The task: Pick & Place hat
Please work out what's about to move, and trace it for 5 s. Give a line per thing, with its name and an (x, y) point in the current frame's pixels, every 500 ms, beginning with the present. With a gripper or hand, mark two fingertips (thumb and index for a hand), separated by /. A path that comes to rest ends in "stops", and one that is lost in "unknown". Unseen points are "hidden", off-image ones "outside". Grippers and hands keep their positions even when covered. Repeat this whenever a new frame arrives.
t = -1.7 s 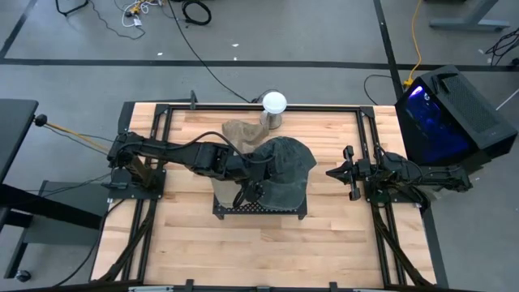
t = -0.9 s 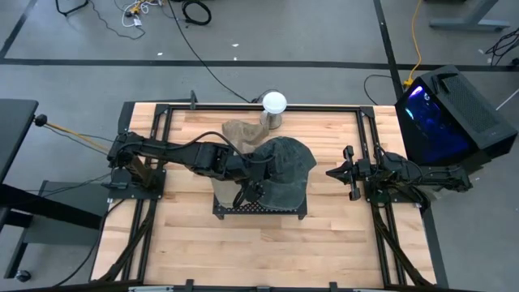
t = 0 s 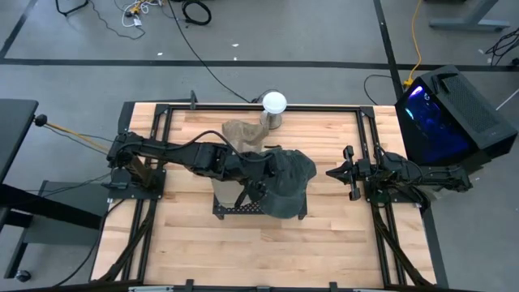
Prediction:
robot's left gripper: (283, 166)/(279, 168) (276, 150)/(273, 154) (263, 122)/(261, 128) (246, 104)/(245, 111) (236, 92)/(236, 98) (228, 88)/(228, 95) (229, 91)/(229, 98) (221, 89)/(222, 95) (213, 84)/(215, 89) (212, 76)/(217, 89) (215, 76)/(216, 90)

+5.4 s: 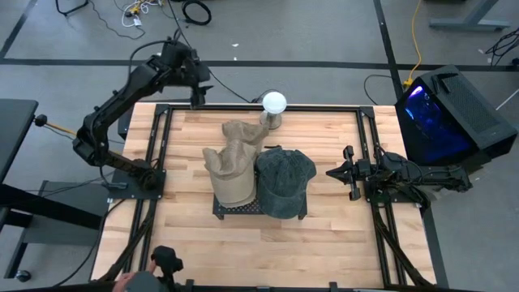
human hand: (163, 281)/(153, 262) outside outside outside outside (164, 288)/(151, 278) (170, 289)/(157, 279) (175, 289)/(160, 279) stops
robot's left gripper: (211, 72)/(214, 86) (216, 78)/(219, 90) (218, 90)/(222, 100) (215, 92)/(220, 101) (213, 98)/(218, 106) (217, 113)/(222, 118) (220, 118)/(225, 122) (223, 122)/(228, 127) stops

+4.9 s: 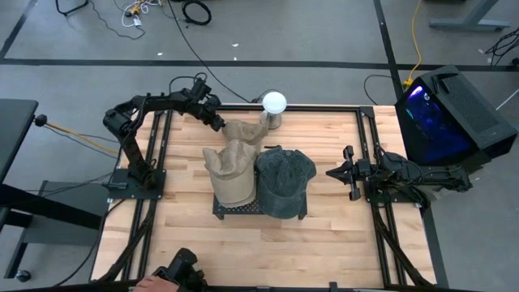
beige cap: (243, 139) (231, 137) (220, 136) (212, 135) stops
human hand: (178, 288)/(161, 277) (164, 289)/(148, 280) (150, 290)/(135, 283) (141, 290)/(127, 286) (139, 290)/(126, 287) outside outside (171, 290)/(169, 273) (174, 290)/(172, 271) (174, 290)/(173, 271) (175, 290)/(176, 275)
robot's left gripper: (225, 125)/(225, 125) (217, 122)/(217, 122) (201, 123)/(201, 123) (187, 125)/(188, 125) (189, 123)/(192, 125) (190, 118)/(198, 123) (204, 111)/(208, 120) (212, 112)/(212, 123) (213, 113)/(211, 124) (214, 112)/(213, 122) (216, 118)/(215, 128)

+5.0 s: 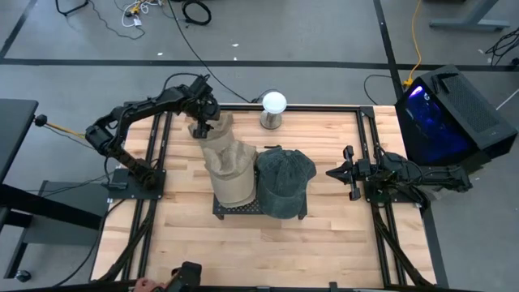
beige cap: (214, 135) (214, 135) (214, 135) (213, 134) (209, 128) (205, 115) (210, 99) (219, 92) (221, 112) (223, 131) (225, 148)
human hand: (175, 290)/(176, 275) (173, 290)/(174, 280) (171, 290)/(172, 282) (170, 290)/(170, 282) (164, 290)/(164, 283) (159, 290)/(158, 285) outside outside outside outside outside
robot's left gripper: (216, 118)/(215, 128) (216, 125)/(214, 134) (215, 128)/(214, 133) (213, 130)/(213, 130) (209, 125)/(209, 125) (205, 112)/(205, 112) (205, 86)/(205, 86) (214, 86)/(214, 86) (220, 103)/(220, 103) (213, 121)/(213, 121) (217, 144)/(217, 144)

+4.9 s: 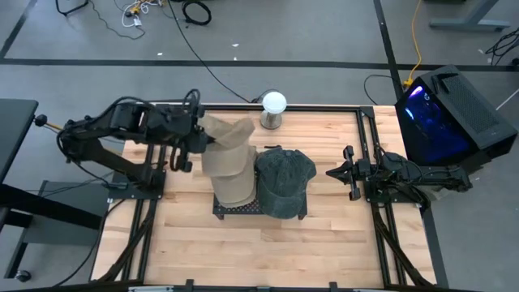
beige cap: (225, 146) (227, 154) (230, 162) (233, 170) stops
robot's left gripper: (216, 139)/(216, 139) (224, 155)/(224, 155) (227, 165)/(227, 165) (227, 170)/(227, 170) (229, 169)/(227, 172) (230, 166)/(226, 174) (216, 149)/(214, 154) (197, 140)/(197, 140) (185, 141)/(185, 141) (191, 155)/(191, 155) (193, 164)/(193, 164)

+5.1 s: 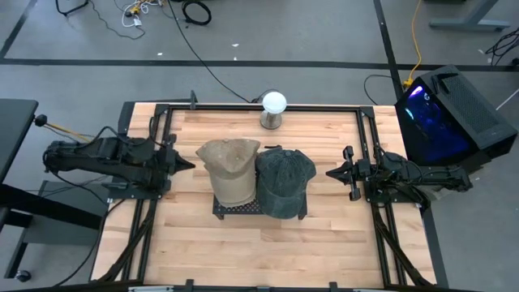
robot's left gripper: (195, 167)/(195, 167) (203, 173)/(203, 173) (199, 171)/(199, 171) (198, 167)/(198, 167) (194, 164)/(194, 164) (196, 173)/(196, 173) (200, 176)/(200, 176) stops

